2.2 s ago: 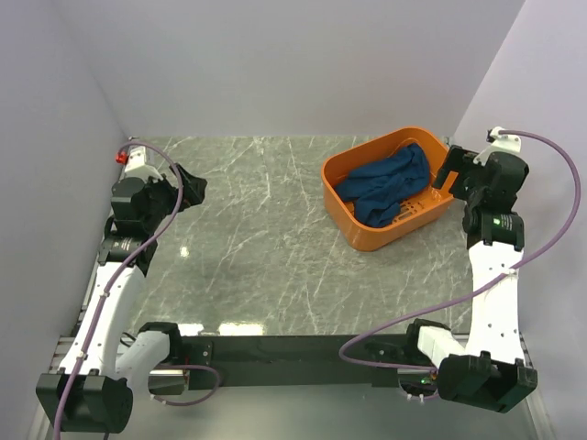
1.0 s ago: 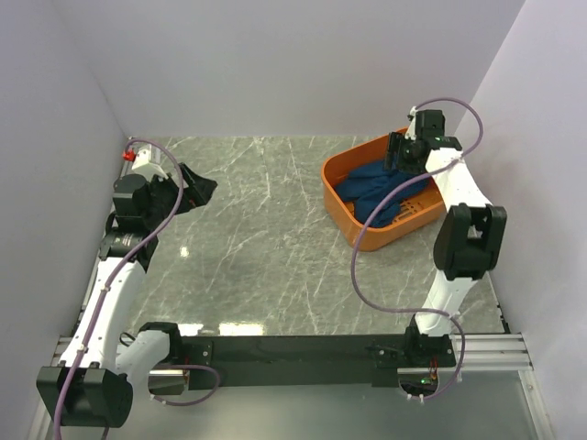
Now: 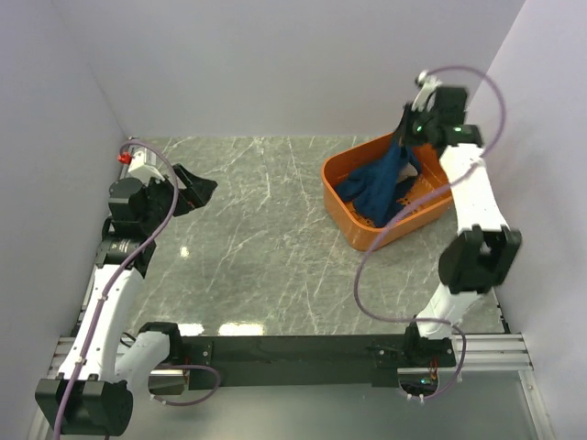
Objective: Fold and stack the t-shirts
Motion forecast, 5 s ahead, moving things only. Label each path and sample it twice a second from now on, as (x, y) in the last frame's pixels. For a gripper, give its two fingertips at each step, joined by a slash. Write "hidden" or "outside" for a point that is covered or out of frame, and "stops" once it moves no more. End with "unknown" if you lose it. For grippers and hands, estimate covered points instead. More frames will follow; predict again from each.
blue t-shirt with cartoon print: (380, 183) (364, 150) (334, 148) (305, 145) (274, 157) (276, 184) (270, 236) (267, 242) stops
orange plastic basket: (394, 188) (394, 188) (394, 188) (394, 188) (394, 188) (394, 188) (394, 188) (394, 188) (394, 186) (405, 187) (428, 194)
robot's left gripper: (190, 190)/(215, 182) (184, 187)/(210, 181) (153, 184)/(184, 178) (145, 193)/(177, 185) (139, 197)/(172, 190) (139, 197)/(172, 189) (147, 195)/(179, 189) (186, 190)/(212, 186) (189, 192)/(214, 189) (189, 192)/(214, 190) (195, 191)/(219, 189)
robot's right gripper: (392, 136)/(392, 136) (376, 44)/(376, 44) (338, 37)/(338, 37) (295, 20)/(295, 20) (272, 42)/(272, 42) (259, 90)/(259, 90) (259, 215)/(272, 187) (319, 190)/(339, 172) (324, 194)/(336, 186) (343, 205)/(343, 205) (406, 236)/(407, 235)

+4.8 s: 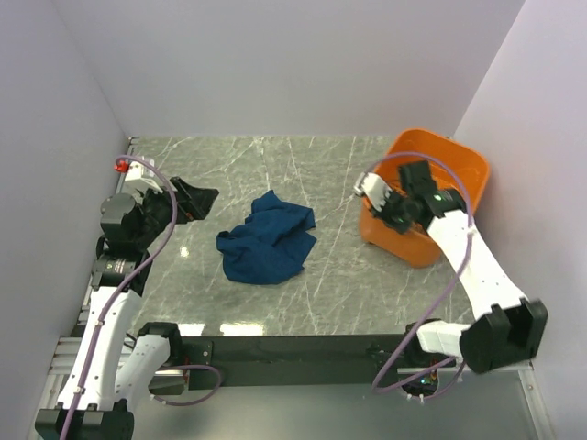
blue t-shirt with cartoon print: (267, 242) (267, 242) (267, 242) (267, 242) (267, 242) (267, 242) (267, 242) (266, 242) (259, 239) (249, 241) (247, 242)
orange plastic basket: (425, 196) (435, 189) (443, 179) (449, 176) stops
robot's left gripper: (191, 192)/(216, 190) (198, 190)/(221, 188) (199, 188)/(222, 187) (201, 189)/(224, 187) (201, 189)/(224, 187) (233, 204)/(256, 201) (255, 213)/(274, 213) (265, 205)/(265, 205) (231, 199)/(231, 199) (198, 202)/(198, 202) (191, 208)/(191, 208)
robot's right gripper: (388, 224)/(388, 223) (415, 233)/(415, 232) (435, 222)/(435, 221) (445, 218)/(449, 209) (440, 221)/(454, 195) (350, 224)/(360, 202) (327, 230)/(337, 218) (328, 231)/(338, 219) (315, 229)/(325, 218) (297, 210)/(310, 202) (301, 214)/(307, 211)

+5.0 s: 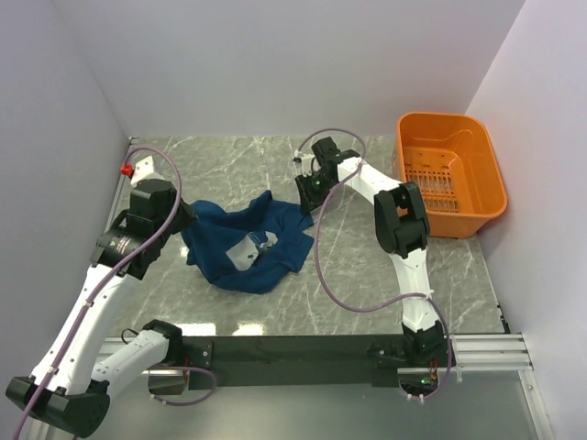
blue t-shirt with cartoon print: (247, 242) (240, 223) (252, 184) (259, 246) (297, 280) (297, 280) (297, 280) (297, 280) (290, 258) (253, 186) (276, 186)
robot's left gripper: (191, 208)/(191, 208) (161, 179)/(161, 179) (114, 132)/(114, 132) (187, 199)/(187, 199) (218, 272)/(218, 272) (219, 272)/(219, 272) (218, 272)/(218, 272) (219, 276)/(219, 276) (202, 232)/(202, 232) (128, 142)/(128, 142) (82, 104)/(82, 104)
robot's right gripper: (301, 213)/(306, 211) (315, 155)/(315, 155) (368, 111)/(368, 111) (366, 251)/(366, 251) (374, 293)/(375, 276) (344, 235)/(352, 223) (348, 234)/(357, 223) (352, 235)/(354, 231) (354, 196)/(354, 196) (416, 98)/(416, 98) (469, 57)/(469, 57)

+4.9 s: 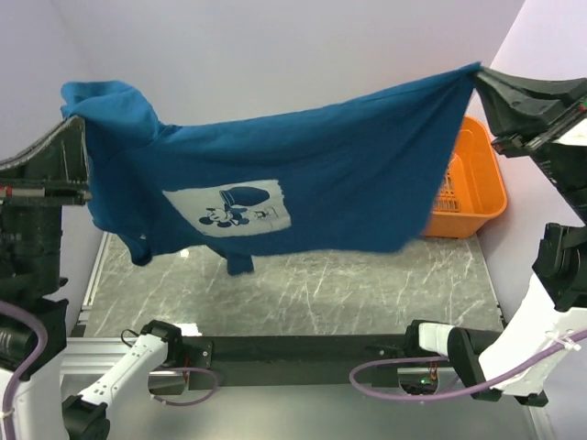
blue t-shirt with cartoon print: (273, 179) (289, 227) (282, 225) (282, 225) (282, 225) (282, 225) (282, 225) (279, 220) (265, 184) (263, 144) (280, 219)
robot's left gripper: (78, 111)/(78, 111) (189, 130)/(189, 130) (209, 160)/(209, 160) (193, 137)/(215, 123) (197, 249)/(216, 230) (200, 290)/(215, 271) (201, 294)/(211, 283) (207, 283)/(207, 283) (183, 172)/(183, 172) (144, 133)/(144, 133) (201, 275)/(201, 275)
robot's right gripper: (470, 60)/(470, 60) (372, 119)/(372, 119) (356, 138)/(356, 138) (349, 141)/(366, 133) (360, 247)/(359, 228) (371, 261)/(372, 244) (379, 260)/(380, 245) (379, 251)/(379, 251) (364, 132)/(364, 132) (392, 135)/(392, 135) (383, 275)/(383, 275)

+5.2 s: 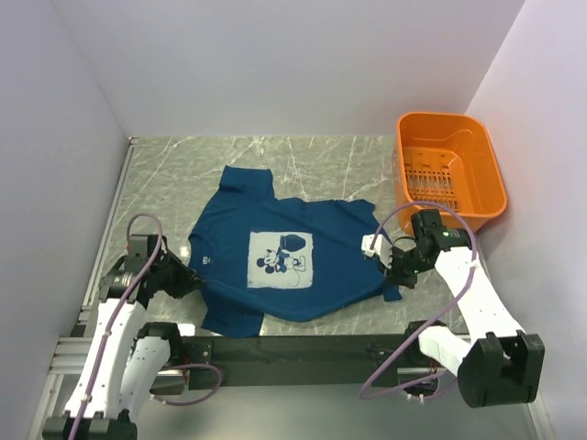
robot's left gripper: (204, 280)/(204, 280) (186, 258)/(204, 239) (206, 193)/(221, 179) (217, 154)/(230, 146) (222, 171)/(231, 165) (226, 168)/(231, 166) (229, 168)/(229, 168) (222, 170)/(222, 170) (214, 171)/(214, 171) (190, 162)/(190, 162) (190, 164)/(190, 164)
robot's right gripper: (386, 283)/(386, 283) (383, 264)/(385, 249) (358, 198)/(366, 192) (353, 192)/(362, 187) (353, 192)/(362, 187) (353, 196)/(363, 192) (359, 196)/(369, 193) (364, 203)/(372, 199) (364, 202)/(364, 202) (359, 175)/(360, 174) (360, 172)/(368, 168)

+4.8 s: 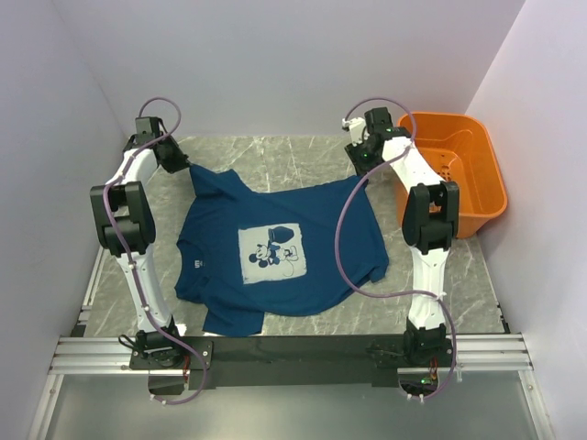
blue t-shirt with cartoon print: (279, 248) (279, 248) (279, 248) (279, 246) (280, 231) (274, 226) (274, 226) (276, 223) (263, 199) (263, 212) (264, 226)
robot's left gripper: (190, 164)/(190, 164) (191, 165)/(191, 165) (192, 167)/(192, 167) (194, 165)/(194, 165) (189, 137)/(189, 137) (189, 127)/(189, 127) (192, 134)/(192, 134) (184, 128)/(184, 128) (163, 101)/(163, 101) (48, 50)/(48, 50) (12, 51)/(12, 51)
robot's right gripper: (359, 175)/(367, 170) (361, 184)/(368, 180) (362, 182)/(368, 178) (365, 179)/(365, 179) (366, 141)/(366, 141) (367, 153)/(367, 153) (366, 151)/(366, 151) (369, 143)/(369, 143) (375, 122)/(375, 122) (453, 73)/(453, 73) (464, 76)/(464, 76)

